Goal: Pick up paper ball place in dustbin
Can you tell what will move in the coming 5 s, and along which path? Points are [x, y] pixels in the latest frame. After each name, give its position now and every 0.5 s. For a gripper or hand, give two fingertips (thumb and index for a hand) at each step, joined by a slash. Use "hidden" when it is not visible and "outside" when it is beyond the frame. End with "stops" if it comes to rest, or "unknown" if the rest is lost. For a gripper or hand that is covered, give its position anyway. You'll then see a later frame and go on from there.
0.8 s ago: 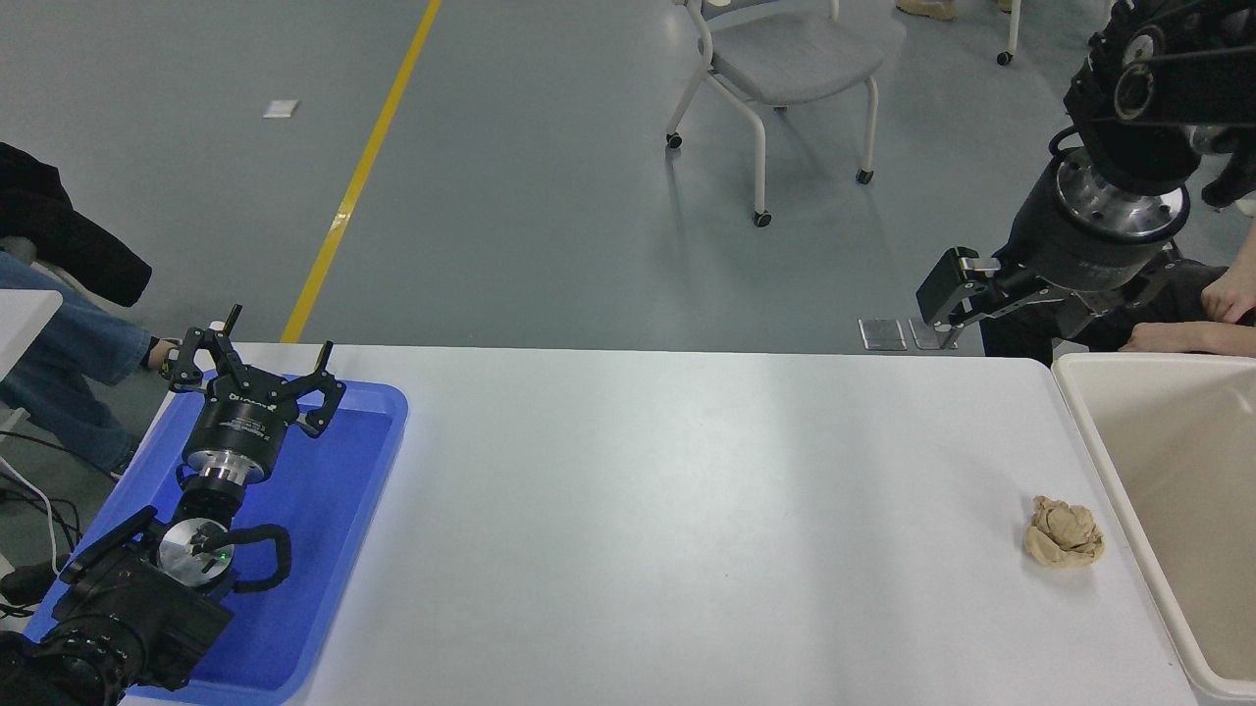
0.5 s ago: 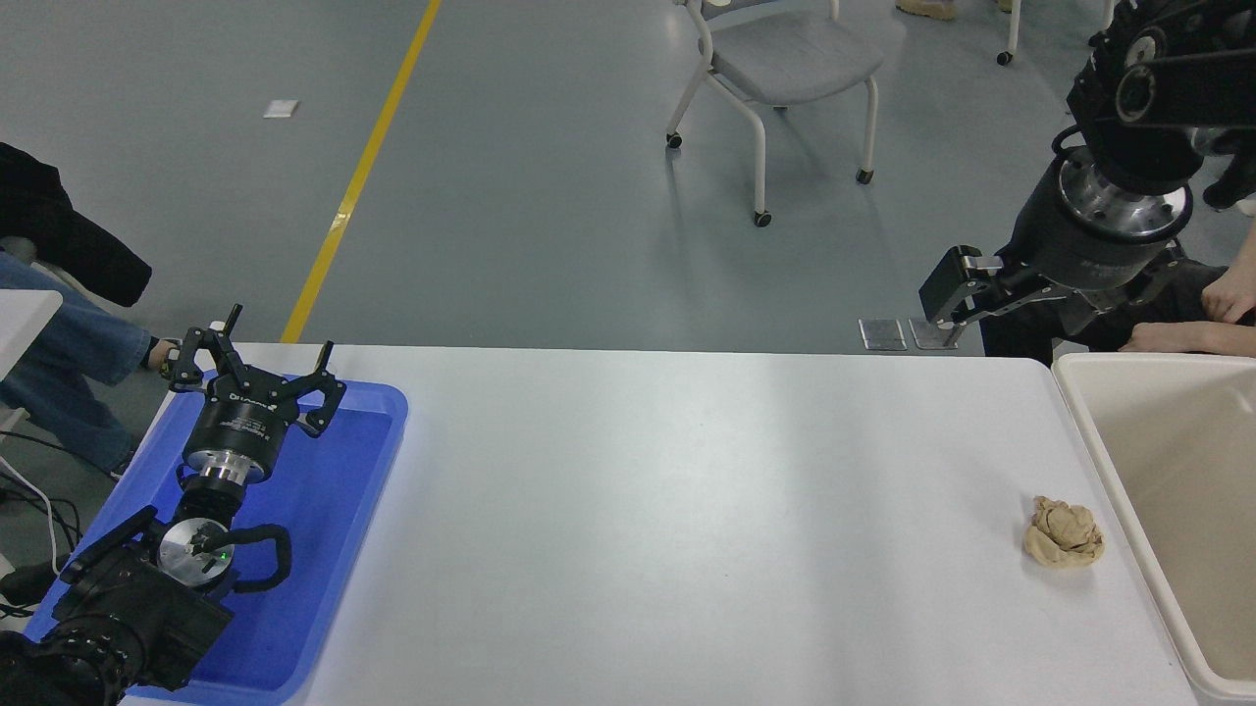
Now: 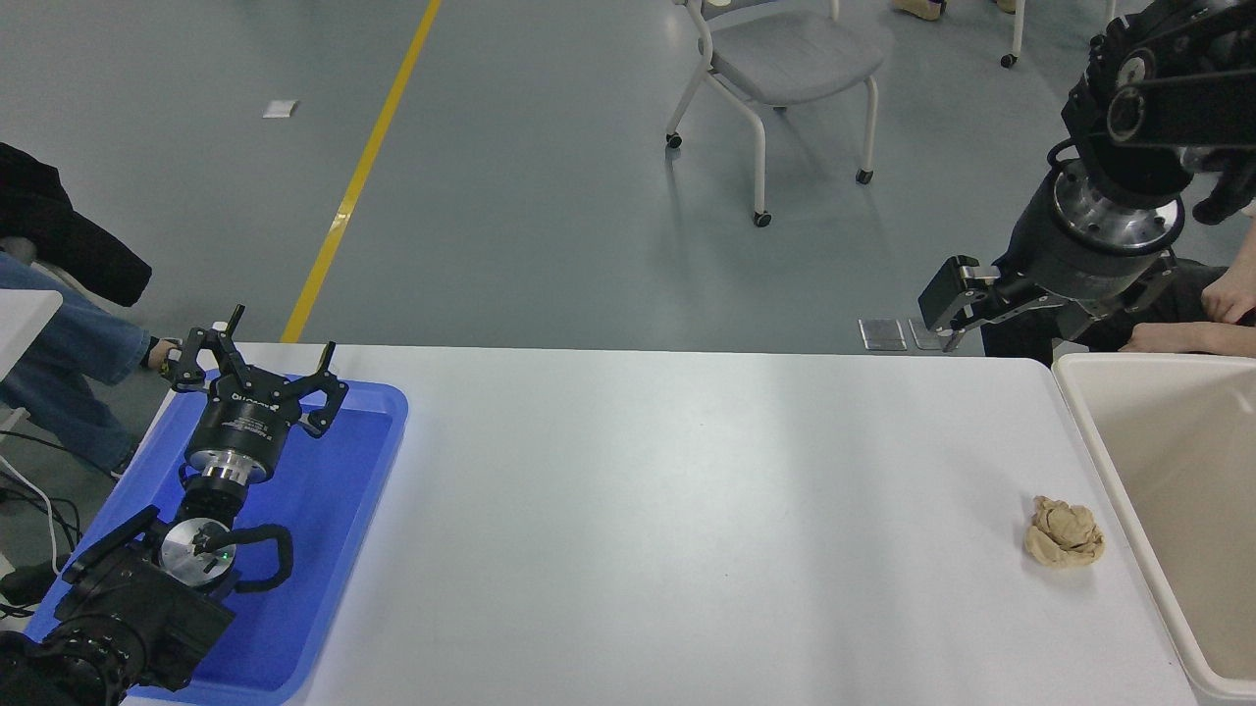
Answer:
crumpled brown paper ball: [1064, 533] [1064, 533] [1064, 533] [1064, 533] [1063, 533] [1058, 535] [1056, 524] [1115, 439] [1187, 363] [1211, 343] hidden
robot's right gripper: [953, 339]/[1065, 329] [986, 382]/[1091, 374] [1040, 441]/[1134, 434] [1058, 481]/[1148, 480] [1031, 509]/[1115, 520] [1046, 536]/[1075, 541] [1043, 538]/[1043, 538] [1113, 444]/[1113, 444] [1194, 358]/[1194, 358] [1244, 341]/[1244, 341] outside

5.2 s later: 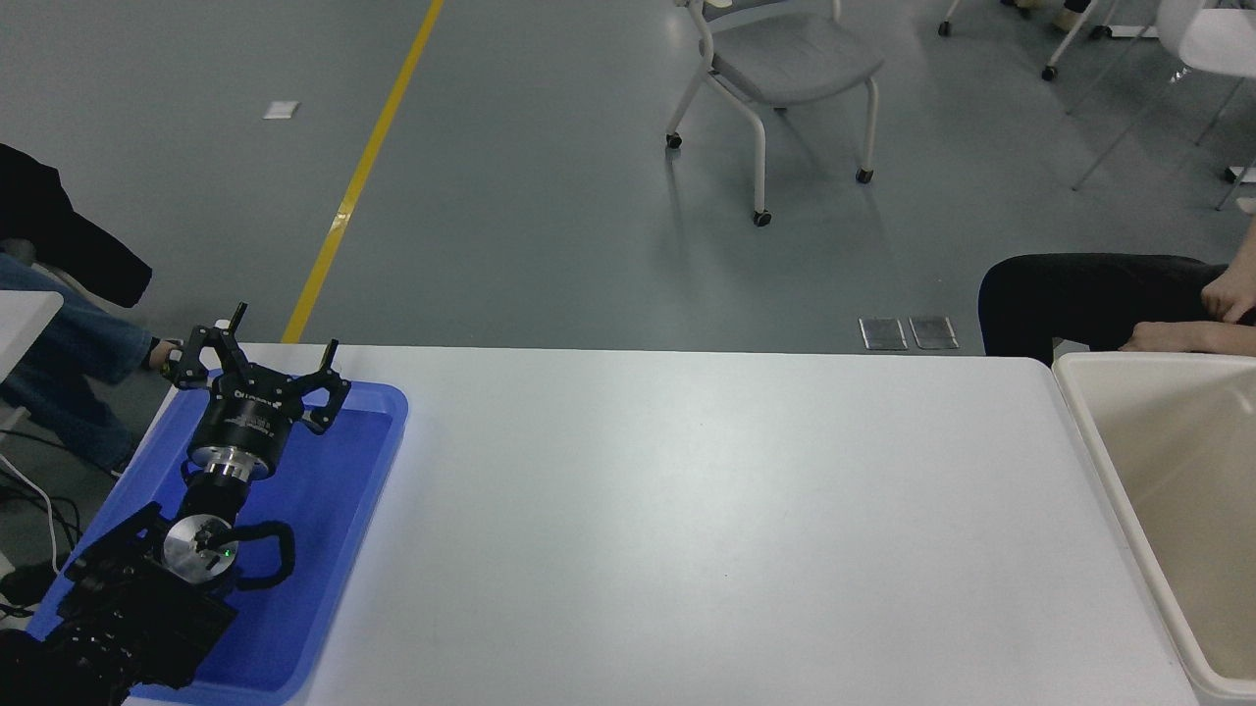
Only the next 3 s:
person's hand: [1211, 306]/[1227, 322] [1211, 304]/[1227, 320] [1211, 306]/[1227, 322] [1211, 306]/[1227, 322] [1209, 306]/[1225, 322] [1213, 304]/[1230, 320] [1176, 262]/[1192, 277]
robot's right gripper: outside outside outside [1220, 493]/outside [1202, 477]/outside [1106, 378]/[1118, 451] [1004, 294]/[952, 359]

